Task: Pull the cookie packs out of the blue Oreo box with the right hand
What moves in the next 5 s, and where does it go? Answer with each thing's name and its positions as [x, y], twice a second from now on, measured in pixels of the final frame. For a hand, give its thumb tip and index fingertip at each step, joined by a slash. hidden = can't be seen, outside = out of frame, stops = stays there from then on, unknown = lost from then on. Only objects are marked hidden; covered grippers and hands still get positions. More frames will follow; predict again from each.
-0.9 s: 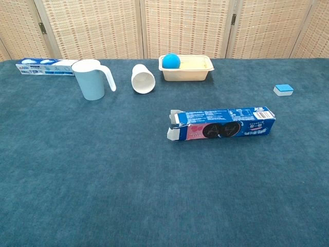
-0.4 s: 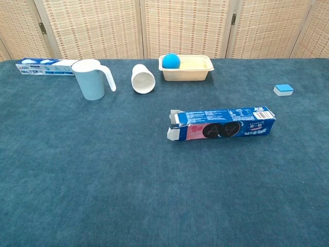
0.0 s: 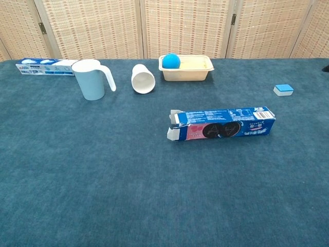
blue Oreo box: [222, 124] [222, 124] [222, 124] [222, 124] [225, 122] [245, 114] [270, 94] [296, 74] [313, 56] [300, 49] [268, 73]
blue cookie pack with large lettering: hidden hidden hidden hidden hidden hidden hidden hidden [272, 101] [280, 106] [280, 106]
black and silver robot hand: [328, 105]/[322, 70] [308, 118]/[284, 84] [281, 126]/[262, 98] [271, 128]/[259, 107] [272, 124]/[264, 105] [295, 108]/[283, 89] [316, 75]/[309, 56] [328, 56]/[324, 36] outside outside [324, 56]/[322, 34]

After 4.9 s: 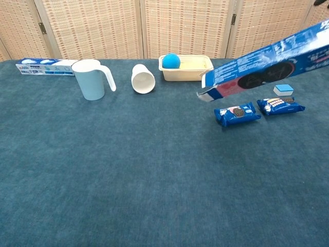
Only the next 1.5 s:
blue Oreo box: [272, 64] [252, 110] [245, 129] [244, 131]
black and silver robot hand: [328, 44]/[328, 22] [306, 105]/[296, 82] [323, 97]/[316, 62] outside

